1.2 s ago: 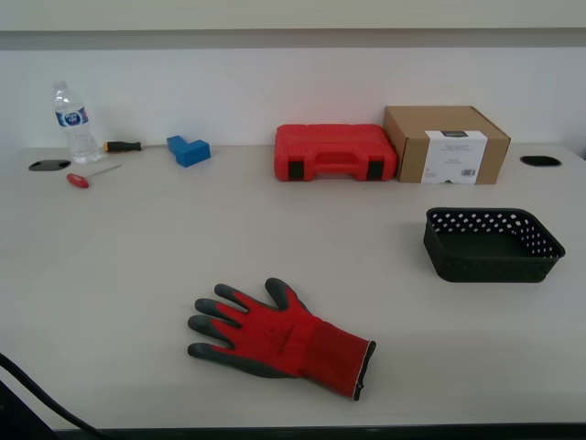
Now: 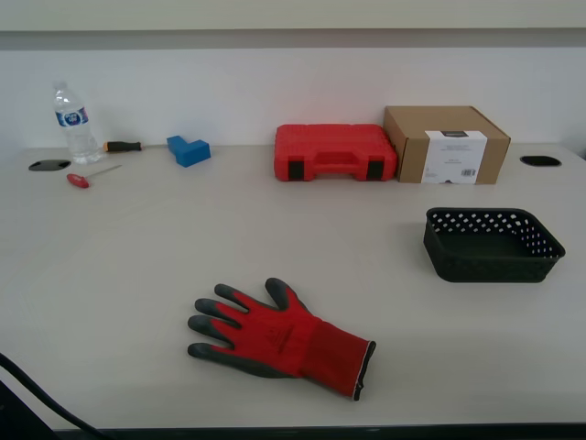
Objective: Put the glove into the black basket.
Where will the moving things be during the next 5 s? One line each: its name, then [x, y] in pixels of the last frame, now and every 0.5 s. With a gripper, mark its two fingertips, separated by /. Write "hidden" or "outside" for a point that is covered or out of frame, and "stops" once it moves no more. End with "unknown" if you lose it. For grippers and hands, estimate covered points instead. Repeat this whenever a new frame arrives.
red and black work glove: [282, 340] [282, 340] [282, 340] [282, 340] [282, 340] [282, 340] [282, 340] [282, 340] [281, 340] [280, 334] [288, 257]
robot's right gripper: outside outside outside outside [321, 134]/[321, 134] [289, 200]/[289, 200] [265, 276]/[265, 276] [272, 293]/[289, 285] [275, 312]/[296, 299] [278, 306]/[278, 306] [272, 230]/[272, 230]

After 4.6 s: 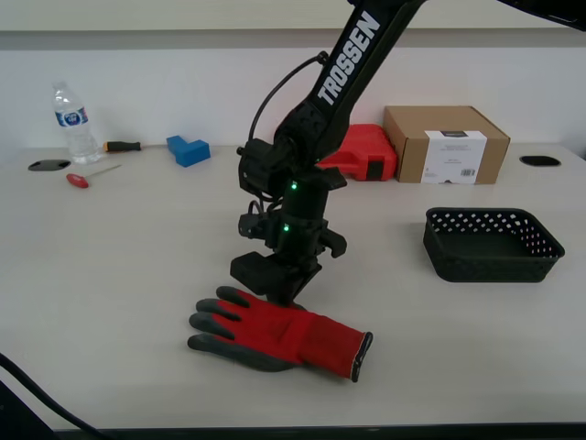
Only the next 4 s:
red and black work glove: [279, 333] [290, 239] [388, 186] [486, 188] [502, 213] [497, 225] [500, 221] [500, 225] [499, 227]
robot's right gripper: [277, 305]/[277, 305] [267, 205]/[267, 205] [394, 122]/[395, 122] [496, 138]/[497, 138] [485, 184]/[485, 185] [471, 192]/[485, 194] [471, 152]/[492, 155] stops

